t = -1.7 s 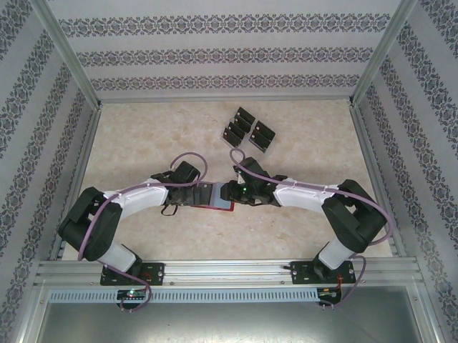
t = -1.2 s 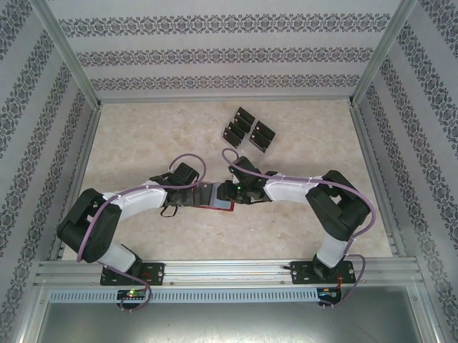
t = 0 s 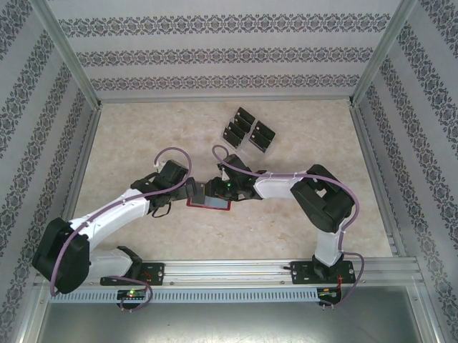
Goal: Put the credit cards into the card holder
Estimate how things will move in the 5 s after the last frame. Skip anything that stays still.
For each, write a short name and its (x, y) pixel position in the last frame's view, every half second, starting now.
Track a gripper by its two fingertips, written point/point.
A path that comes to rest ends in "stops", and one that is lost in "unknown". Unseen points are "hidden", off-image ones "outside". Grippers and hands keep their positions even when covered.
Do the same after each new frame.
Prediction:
red card holder: (210, 196) (206, 195) (203, 194) (199, 193) (197, 192) (197, 192) (197, 192) (197, 192) (203, 194) (216, 201) (225, 203)
black credit card: (199, 193) (195, 192) (192, 191) (189, 190) (187, 189) (187, 189) (187, 189) (187, 189) (194, 190) (207, 198) (214, 202)
robot's left gripper: (164, 191)/(189, 186) (161, 189)/(186, 183) (159, 189)/(184, 182) (153, 186)/(178, 178) (148, 182)/(174, 172) (155, 187)/(180, 180) (162, 183)/(186, 177) (164, 182)/(189, 178) (165, 184)/(190, 181) (168, 185)/(192, 180) (173, 188)/(197, 184)
robot's right gripper: (206, 193)/(214, 195) (197, 189)/(205, 191) (184, 188)/(193, 190) (171, 184)/(180, 186) (172, 176)/(181, 178) (211, 197)/(220, 198) (211, 193)/(223, 191) (214, 195)/(222, 193) (224, 198)/(226, 197) (238, 204)/(239, 203) (248, 198)/(258, 191)

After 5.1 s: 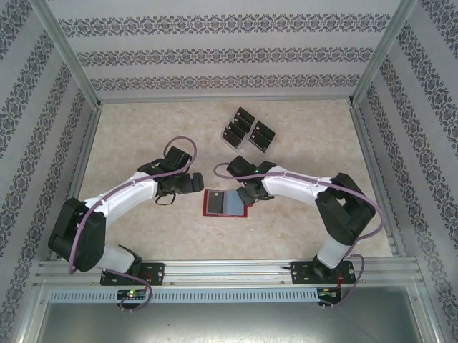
red card holder: (226, 203) (226, 203) (226, 203) (226, 203) (226, 203) (223, 204) (217, 203) (213, 203) stops
black credit card: (215, 202) (215, 202) (215, 202) (215, 202) (215, 202) (212, 201) (207, 201) stops
robot's left gripper: (173, 188)/(198, 185) (179, 194)/(203, 194) (183, 196)/(207, 197) (185, 196)/(209, 197) (185, 196)/(209, 198) (184, 196)/(208, 197) (173, 190)/(198, 186) (167, 184)/(191, 177) (160, 178)/(184, 168) (155, 177)/(179, 166) (156, 177)/(181, 168)
robot's right gripper: (248, 197)/(258, 192) (233, 195)/(245, 195) (228, 201)/(239, 202) (227, 203)/(239, 204) (218, 201)/(229, 203) (215, 200)/(226, 203) (208, 201)/(219, 203) (200, 198)/(210, 200) (184, 196)/(195, 197) (168, 181)/(178, 183) (212, 191)/(225, 193)

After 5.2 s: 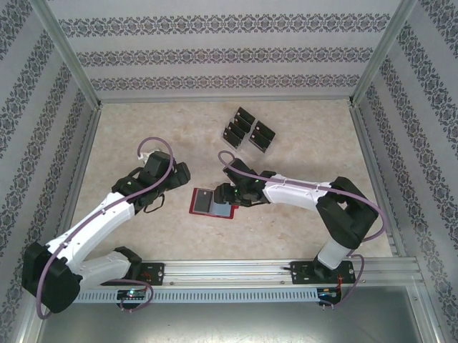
robot's left gripper: (157, 180)/(182, 171) (159, 185)/(183, 176) (160, 186)/(184, 177) (160, 187)/(185, 178) (160, 184)/(184, 175) (157, 175)/(182, 165) (148, 173)/(173, 162) (150, 175)/(175, 164) (151, 179)/(176, 169) stops
robot's right gripper: (218, 198)/(231, 200) (217, 200)/(230, 201) (215, 200)/(228, 201) (209, 199)/(221, 200) (197, 196)/(210, 197) (181, 196)/(193, 196) (171, 193)/(183, 193) (210, 198)/(223, 198) (212, 202)/(225, 202) (207, 203)/(220, 203) (197, 198)/(211, 198)

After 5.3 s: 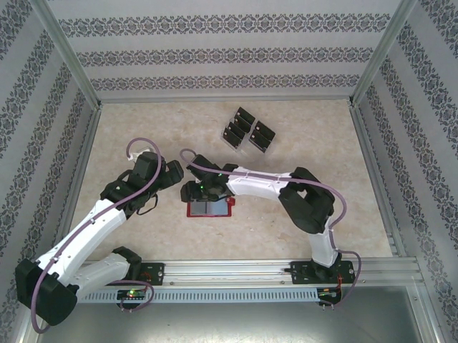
robot's left gripper: (151, 179)/(176, 168) (150, 176)/(175, 165) (154, 179)/(179, 169) (162, 190)/(187, 184) (166, 191)/(191, 186) stops
robot's right gripper: (186, 198)/(199, 197) (186, 201)/(199, 201) (224, 151)/(237, 153) (236, 133)/(245, 132) (259, 129)/(267, 128) (259, 133)/(267, 132) (258, 137)/(266, 134) (260, 137)/(268, 134) (259, 140)/(267, 137) (258, 141)/(265, 138) (258, 141)/(263, 138)

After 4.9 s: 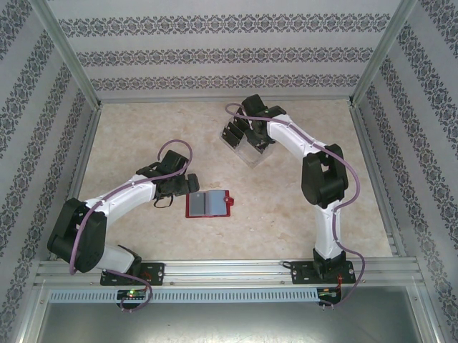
black credit card: (258, 142) (258, 142) (257, 141) (257, 139) (258, 129) (245, 146) (227, 173) (212, 195) (211, 198) (210, 201) (209, 202)
robot's left gripper: (168, 191)/(193, 185) (168, 191)/(193, 186) (168, 191)/(193, 186) (168, 191)/(193, 186) (168, 191)/(192, 186) (167, 190)/(191, 186) (164, 205)/(189, 203) (164, 206)/(189, 204) stops
robot's right gripper: (258, 140)/(263, 138) (256, 141)/(261, 139) (258, 140)/(260, 139) (257, 138)/(257, 138) (257, 127)/(257, 126) (247, 154)/(247, 154) (222, 193)/(223, 193) (218, 195)/(218, 195) (216, 199)/(217, 199) (215, 201)/(216, 201) (214, 203)/(214, 203)

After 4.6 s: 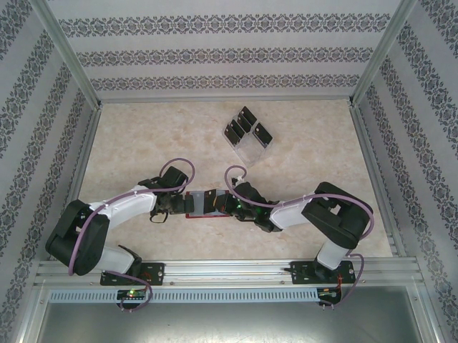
black credit card: (210, 202) (209, 202) (206, 204) (200, 204) stops
robot's left gripper: (163, 209)/(188, 207) (163, 209)/(188, 207) (163, 209)/(187, 207) (163, 209)/(187, 207) (161, 208)/(186, 207) (170, 196)/(195, 195) (180, 201)/(205, 203) (184, 202)/(209, 203) (181, 202)/(205, 203) (180, 202)/(204, 204) (173, 195)/(198, 191)
robot's right gripper: (215, 202)/(215, 202) (214, 204)/(214, 204) (211, 205)/(212, 205) (205, 205)/(207, 206) (202, 202)/(211, 206) (216, 203)/(218, 204) (220, 206)/(222, 206) (221, 206)/(222, 206) (222, 205)/(223, 205) (221, 204)/(223, 205) (220, 186)/(229, 187)

